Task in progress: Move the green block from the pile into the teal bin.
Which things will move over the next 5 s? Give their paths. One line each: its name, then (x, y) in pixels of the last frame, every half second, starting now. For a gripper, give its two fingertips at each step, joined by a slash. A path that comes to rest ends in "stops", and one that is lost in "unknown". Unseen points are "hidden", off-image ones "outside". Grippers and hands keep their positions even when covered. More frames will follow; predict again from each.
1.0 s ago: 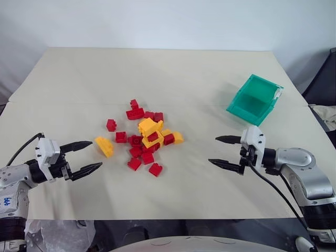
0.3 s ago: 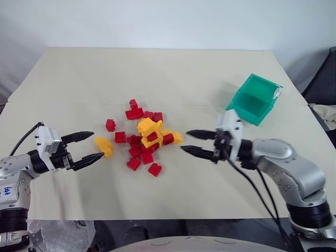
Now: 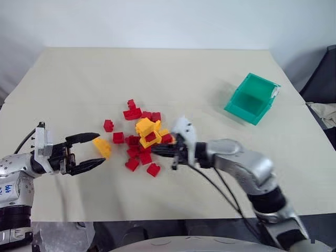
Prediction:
green block: hidden (144, 135) (139, 135) (143, 134) (143, 134) (140, 135) (139, 135) (140, 134) (146, 138) stops
tall yellow block: (145, 127) (144, 116) (148, 114) (153, 113) (152, 113) hidden hidden hidden hidden (170, 108) (169, 108)
red block: (150, 138) (138, 127) (122, 129) (127, 128) (127, 127) (124, 128) (122, 129) (124, 128) (127, 127) (125, 128) (124, 128)
left gripper: (100, 135)/(106, 159) (101, 131)/(108, 154) (104, 127)/(113, 150) (103, 129)/(111, 151) (101, 131)/(109, 153) (101, 133)/(110, 155) (100, 135)/(111, 158) (100, 135)/(111, 158) (101, 132)/(111, 155) (101, 131)/(111, 153) (101, 131)/(111, 152)
right gripper: (151, 148)/(151, 151) (142, 127)/(142, 129) (139, 120)/(140, 122) (195, 122)/(187, 141) (184, 127)/(180, 149) (150, 125)/(146, 143) (133, 129)/(135, 142) (135, 131)/(136, 144) (142, 133)/(145, 144) (149, 133)/(153, 144) (147, 134)/(149, 148)

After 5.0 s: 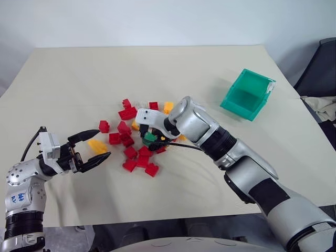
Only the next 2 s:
green block: (149, 139) (146, 132) (236, 82) (258, 99) hidden
tall yellow block: (169, 108) (171, 108) (178, 109) (174, 108) (178, 108)
red block: (124, 128) (125, 128) (134, 127) hidden (134, 126)
small yellow block: (137, 124) (139, 123) (147, 122) (143, 123) (147, 122)
left gripper: (101, 131)/(111, 152) (104, 130)/(116, 153) (149, 103)/(162, 125) (164, 96)/(177, 114) (135, 101)/(149, 117)
right gripper: (147, 134)/(149, 148) (145, 127)/(148, 138) (237, 78)/(233, 91) (259, 80)/(254, 93) (237, 106)/(222, 124)

